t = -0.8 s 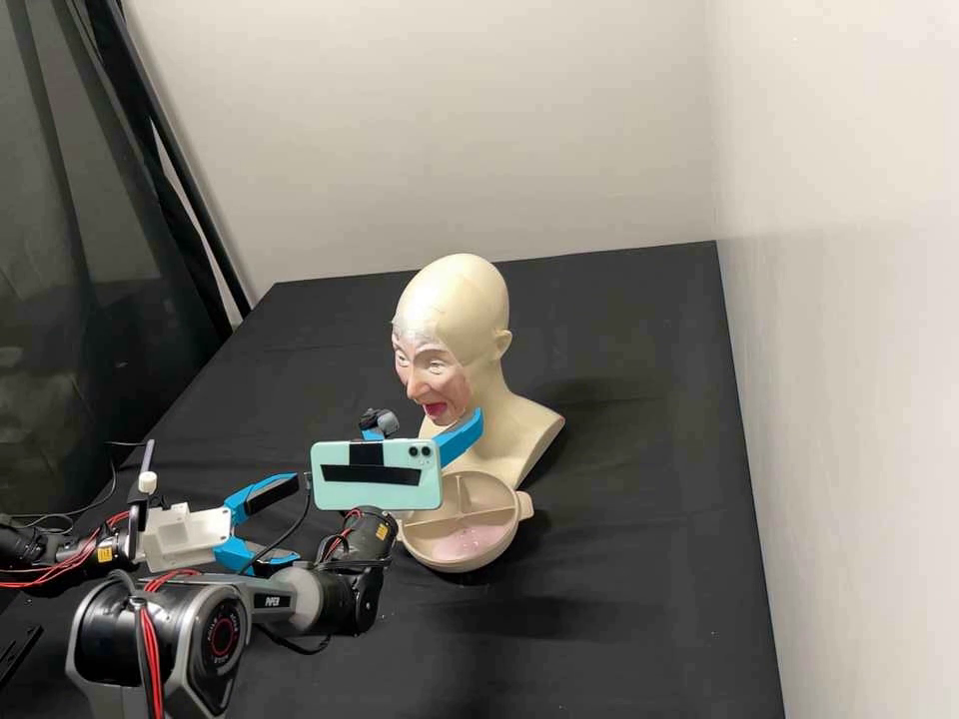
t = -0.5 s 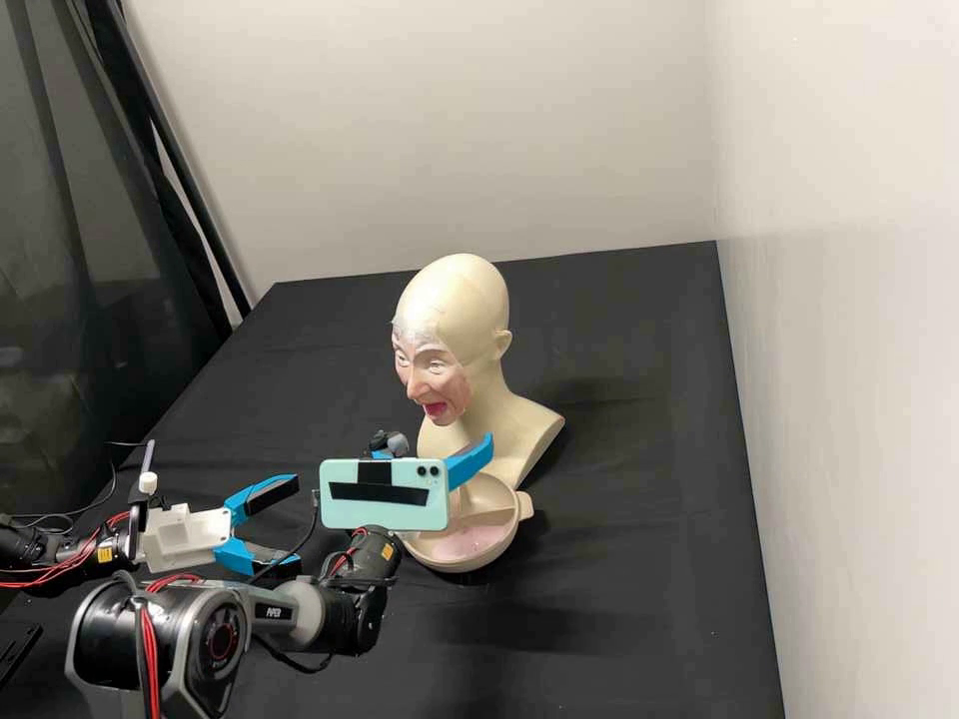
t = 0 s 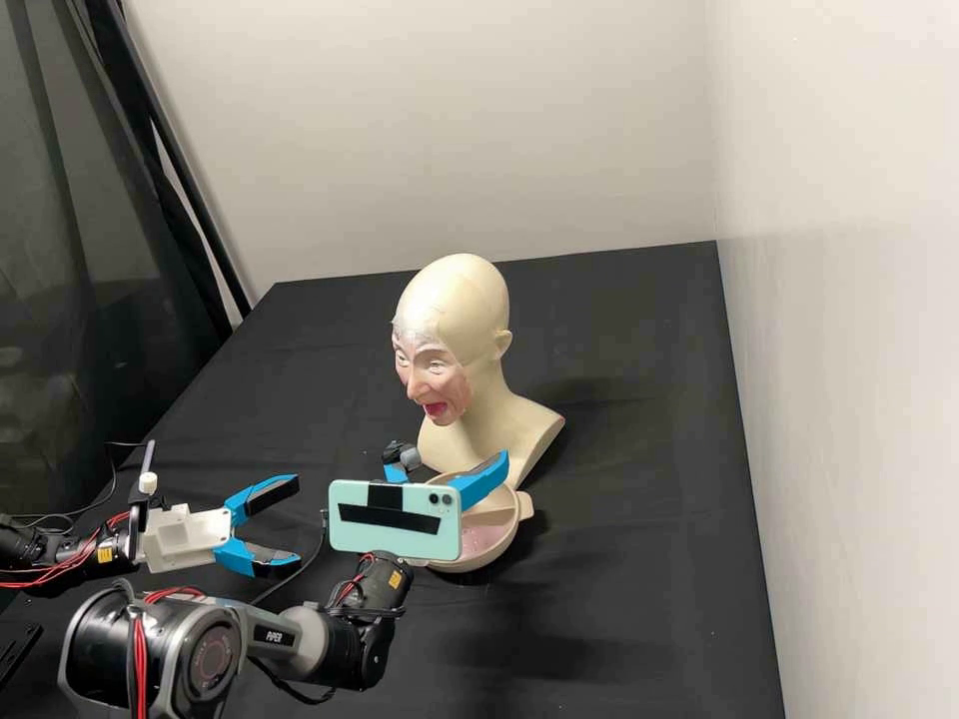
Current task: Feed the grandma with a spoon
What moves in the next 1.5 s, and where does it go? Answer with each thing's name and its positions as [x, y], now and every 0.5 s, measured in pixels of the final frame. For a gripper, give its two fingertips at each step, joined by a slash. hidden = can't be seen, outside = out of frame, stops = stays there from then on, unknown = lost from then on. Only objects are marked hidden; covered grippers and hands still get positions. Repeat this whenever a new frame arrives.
right gripper: [408, 451]/[505, 454] [413, 463]/[498, 466] [420, 477]/[489, 480] [428, 495]/[476, 498]

